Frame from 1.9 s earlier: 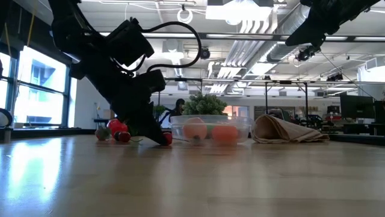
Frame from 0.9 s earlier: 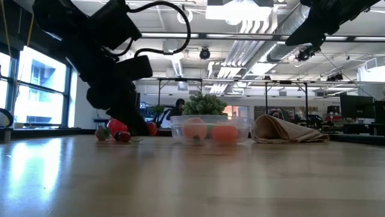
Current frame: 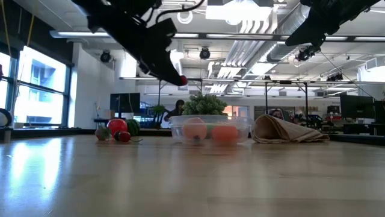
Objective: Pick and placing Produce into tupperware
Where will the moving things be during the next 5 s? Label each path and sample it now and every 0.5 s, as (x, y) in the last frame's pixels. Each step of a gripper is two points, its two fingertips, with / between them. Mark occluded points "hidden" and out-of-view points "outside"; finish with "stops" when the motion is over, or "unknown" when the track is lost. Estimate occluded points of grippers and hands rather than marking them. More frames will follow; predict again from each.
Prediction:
red cherry: (182, 81) (188, 109) (190, 121) hidden hidden hidden hidden hidden hidden hidden hidden
peach: (195, 129) (195, 129) (191, 129) (187, 129) stops
orange: (224, 133) (224, 133) (223, 133) (218, 133) stops
robot's left gripper: (181, 85)/(183, 84) (187, 113)/(188, 113) (186, 124)/(188, 124) (184, 125)/(186, 125) (187, 118)/(190, 118) (152, 98)/(154, 96) (123, 120)/(118, 121) (129, 122)/(121, 124) (127, 133)/(119, 134) (128, 138)/(120, 140) (128, 139)/(120, 140)

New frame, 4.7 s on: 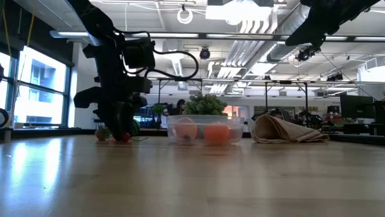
red cherry: (125, 137) (125, 137) (126, 137) (127, 137) (139, 130) (160, 118) (180, 107) (188, 110) (186, 122) hidden hidden
robot's left gripper: (128, 138)/(121, 140) (126, 143)/(119, 144) (126, 144)/(120, 145) (126, 144)/(122, 145) (132, 132)/(129, 133) (162, 93)/(161, 93) (186, 92)/(185, 92) (185, 115)/(184, 116) (182, 123)/(181, 124) stops

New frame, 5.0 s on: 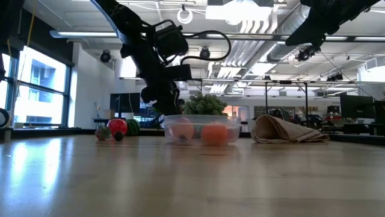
robot's left gripper: (181, 124)/(180, 126) (182, 109)/(181, 110) (143, 101)/(147, 99) (119, 124)/(129, 124) (117, 127)/(127, 127) (114, 131)/(124, 131) (113, 136)/(124, 136) stops

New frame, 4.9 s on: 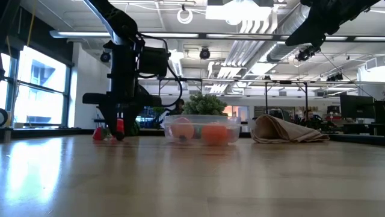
dark berry: (120, 136) (119, 136) (122, 136) (122, 136) (123, 134) (159, 108) (175, 116) (178, 127) (179, 131) hidden hidden
robot's left gripper: (114, 135)/(125, 136) (113, 140)/(125, 142) (117, 141)/(124, 142) (117, 141)/(124, 142) (119, 138)/(126, 139) (155, 112)/(161, 110) (172, 112)/(177, 110) (179, 122)/(183, 121) (179, 123)/(184, 122) (178, 123)/(184, 121) (148, 94)/(152, 93)

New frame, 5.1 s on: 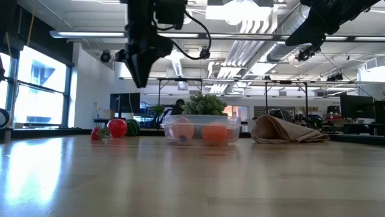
strawberry with green leaves: (97, 134) (97, 134) (97, 134) (97, 134) (97, 134) (97, 134) (98, 134) (98, 134) (98, 134) (99, 133) (113, 123)
robot's left gripper: (140, 88)/(144, 88) (107, 98)/(108, 98) (104, 110)/(104, 110) (98, 120)/(97, 120) (98, 121)/(93, 121) (98, 131)/(90, 131) (101, 136)/(92, 136) (103, 137)/(94, 138) (101, 137)/(96, 137) (100, 137)/(96, 137) (110, 132)/(107, 131)

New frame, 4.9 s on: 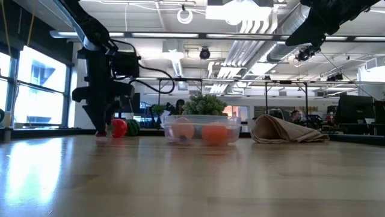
strawberry with green leaves: (103, 131) (150, 94) (183, 83) (194, 110) (192, 122) (192, 125) hidden hidden hidden hidden hidden
robot's left gripper: (105, 135)/(101, 135) (150, 99)/(148, 98) (187, 83)/(186, 83) (197, 110)/(196, 111) (193, 123)/(193, 124) (193, 123)/(193, 125) (198, 97)/(201, 97) (141, 87)/(154, 87) (114, 95)/(128, 97) (113, 111)/(128, 111) (107, 114)/(129, 115)

